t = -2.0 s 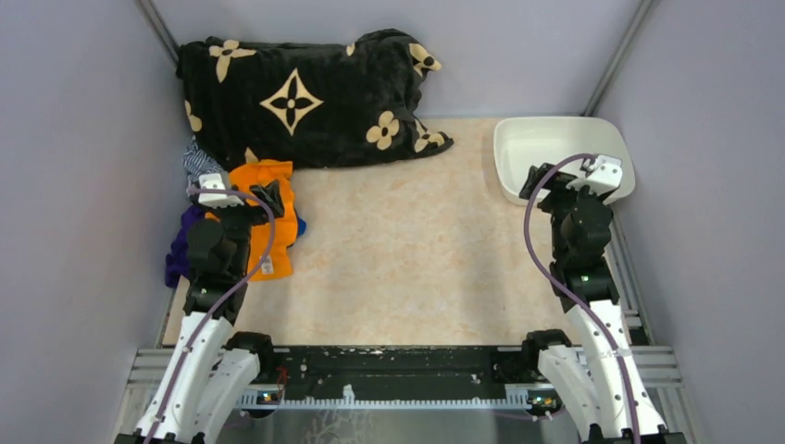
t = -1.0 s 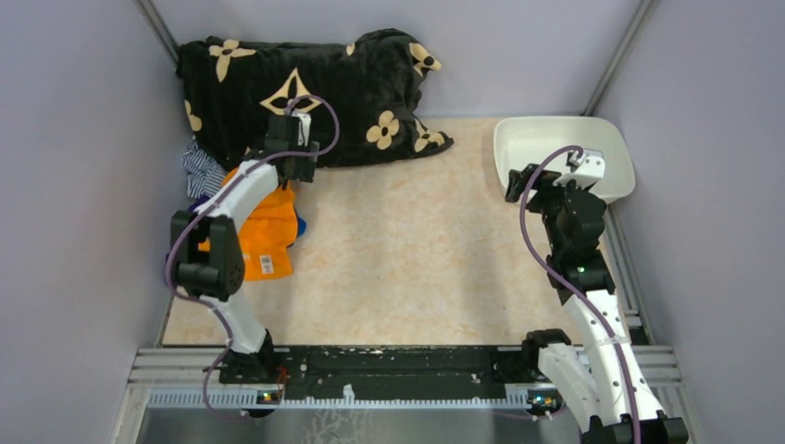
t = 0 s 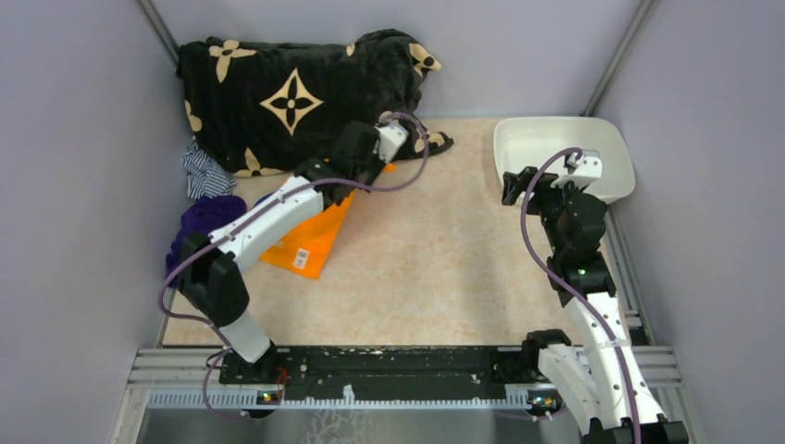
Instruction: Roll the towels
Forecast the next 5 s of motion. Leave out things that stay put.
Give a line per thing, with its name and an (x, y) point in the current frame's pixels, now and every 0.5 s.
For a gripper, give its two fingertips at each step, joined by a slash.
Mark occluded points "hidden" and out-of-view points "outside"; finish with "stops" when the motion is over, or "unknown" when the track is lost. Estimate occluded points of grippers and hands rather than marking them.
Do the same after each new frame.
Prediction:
orange towel: (318, 223) (397, 240) (399, 239) (403, 238) (437, 255) (444, 259) (443, 259) (441, 259) (428, 259) (418, 259) (416, 258)
blue towel: (271, 218) (273, 216) (273, 216) (273, 216) (273, 216) (278, 221) (284, 226) stops
robot's left gripper: (368, 171)/(368, 171) (400, 232)/(412, 249) (356, 262)/(369, 267) (345, 287)/(358, 288) (339, 292)/(355, 293) (338, 236)/(350, 236) (342, 231)/(349, 231) (344, 235)/(347, 235) (323, 236)/(323, 236) (316, 237)/(316, 237) (317, 234)/(317, 234)
robot's right gripper: (508, 171)/(546, 176) (491, 185)/(525, 187) (443, 221)/(463, 221) (435, 220)/(453, 225) (495, 242)/(516, 255) (481, 223)/(504, 230) (479, 224)/(502, 229) (479, 224)/(503, 229) (472, 205)/(495, 206) (469, 194)/(484, 184) (477, 199)/(483, 189)

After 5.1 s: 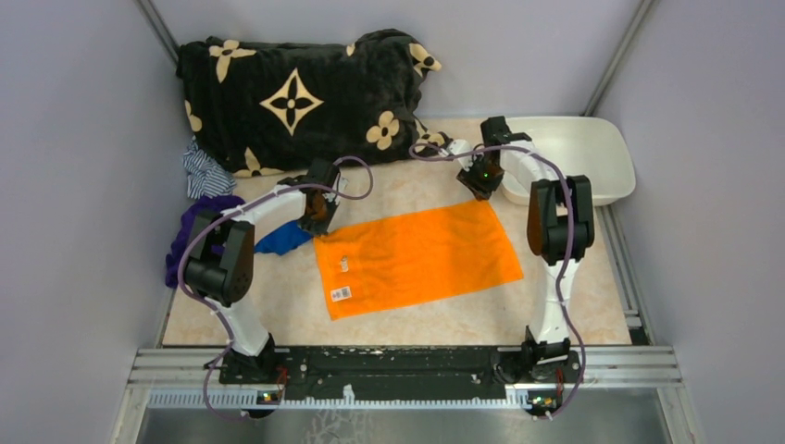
orange towel: (416, 258) (416, 258) (413, 252) (408, 239) (409, 240) (411, 248) (415, 252) stops
blue towel: (281, 228) (281, 228) (280, 228) (278, 228) (279, 227) (281, 222) (282, 217) (282, 214) stops
robot's left gripper: (317, 234)/(317, 234) (317, 234)/(317, 234) (313, 228)/(313, 228) (306, 196)/(306, 196) (309, 207)/(309, 207) (310, 226)/(310, 226) (312, 239)/(312, 239) (316, 248)/(316, 248) (306, 251)/(322, 248) (313, 260)/(330, 254) (323, 261)/(337, 256)
robot's right gripper: (478, 199)/(483, 189) (479, 205)/(483, 198) (480, 204)/(481, 202) (487, 187)/(488, 187) (493, 200)/(494, 199) (503, 224)/(504, 223) (506, 219)/(507, 219) (504, 230)/(507, 229) (493, 233)/(508, 225) (490, 242)/(509, 243) (497, 266)/(508, 272)

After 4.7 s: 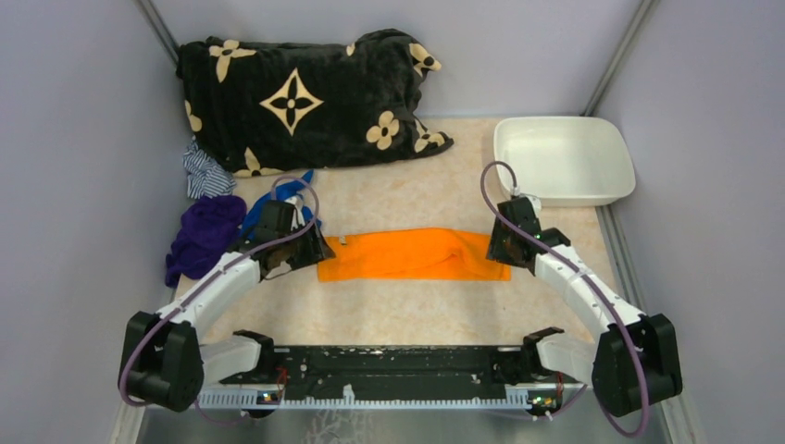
robot's left gripper: (318, 260)/(334, 254) (320, 260)/(335, 255) (321, 261)/(334, 257) (321, 260)/(334, 256) (320, 260)/(332, 256) (318, 260)/(329, 256) (315, 266)/(325, 263) (321, 281)/(329, 278) (325, 277)/(326, 276) (318, 263)/(318, 263) (316, 266)/(316, 266)
robot's right gripper: (494, 253)/(509, 257) (497, 270)/(507, 276) (494, 269)/(501, 273) (495, 273)/(499, 275) (511, 274)/(512, 275) (518, 272)/(518, 272) (516, 272)/(517, 273) (514, 270)/(515, 271) (514, 271)/(514, 272) (516, 276)/(517, 276) (516, 278)/(517, 279)

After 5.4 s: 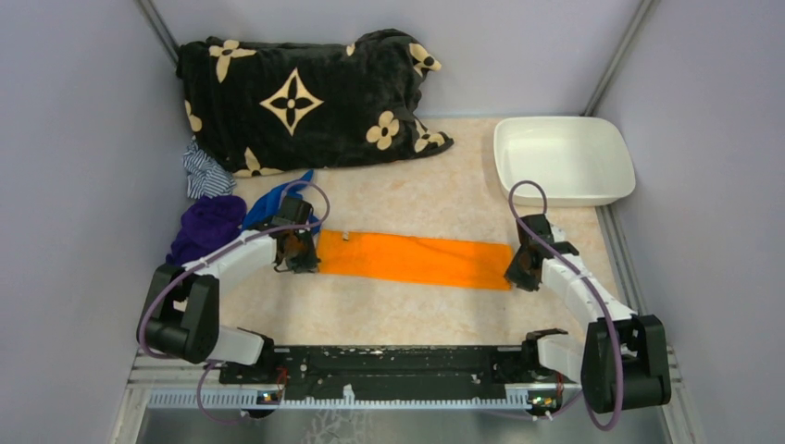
orange towel: (415, 260) (415, 260) (415, 260) (415, 255) (416, 255) (423, 255) (435, 255) (432, 253) (418, 250) (406, 249) (402, 249)
robot's left gripper: (314, 269)/(316, 269) (307, 247)/(319, 244) (328, 241)/(331, 240) (324, 239)/(329, 237) (316, 235)/(332, 231) (313, 244)/(330, 238) (315, 244)/(333, 239) (334, 243)/(349, 238) (342, 252)/(353, 248) (352, 254)/(355, 253) (356, 254)/(357, 254)
robot's right gripper: (512, 280)/(519, 284) (506, 249)/(517, 253) (496, 244)/(504, 247) (502, 237)/(509, 241) (506, 241)/(521, 247) (504, 255)/(516, 259) (518, 254)/(518, 254) (525, 228)/(526, 228) (434, 224)/(435, 224) (389, 228)/(390, 228) (371, 236)/(372, 236)

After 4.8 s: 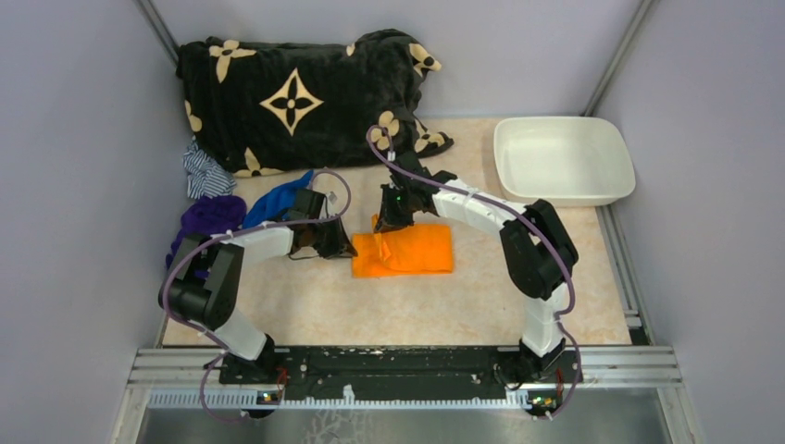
robot's left gripper: (355, 254)/(357, 254) (356, 255)/(358, 254) (356, 255)/(358, 254) (335, 253)/(346, 249) (362, 250)/(371, 249) (359, 222)/(374, 220) (340, 242)/(357, 238) (355, 236)/(372, 232) (352, 201)/(369, 199) (370, 229)/(386, 228) (369, 194)/(385, 193)
robot's right gripper: (376, 231)/(377, 231) (367, 242)/(368, 242) (358, 243)/(364, 244) (384, 230)/(400, 232) (421, 252)/(434, 257) (420, 262)/(434, 264) (423, 209)/(438, 207) (424, 243)/(441, 241) (420, 246)/(434, 246) (415, 268)/(425, 269) (379, 271)/(390, 268)

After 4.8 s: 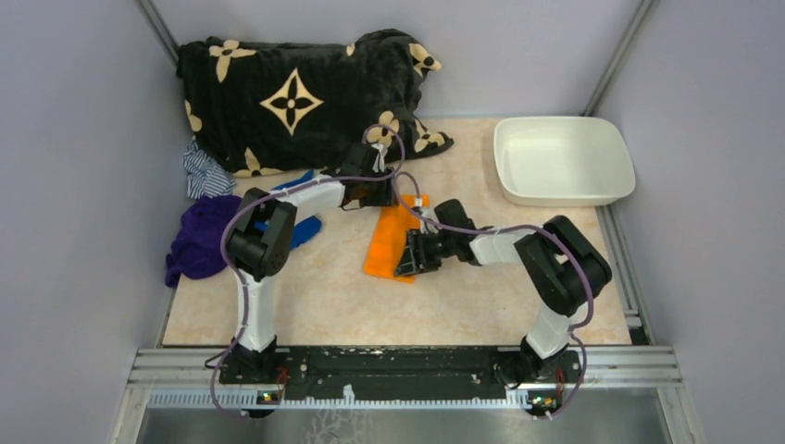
robot's left gripper: (380, 203)/(396, 202) (341, 193)/(359, 189) (332, 250)/(348, 242) (333, 270)/(348, 258) (352, 275)/(361, 264) (354, 263)/(360, 256) (351, 258)/(353, 257) (331, 257)/(347, 245) (342, 269)/(357, 260) (351, 261)/(362, 253) (355, 254)/(363, 246)
robot's right gripper: (394, 273)/(403, 273) (383, 268)/(395, 258) (389, 284)/(397, 270) (385, 275)/(385, 274) (379, 277)/(380, 277) (377, 280)/(377, 279) (377, 277)/(378, 277) (377, 275)/(377, 275) (382, 272)/(383, 272) (381, 268)/(382, 268) (379, 261)/(389, 259)

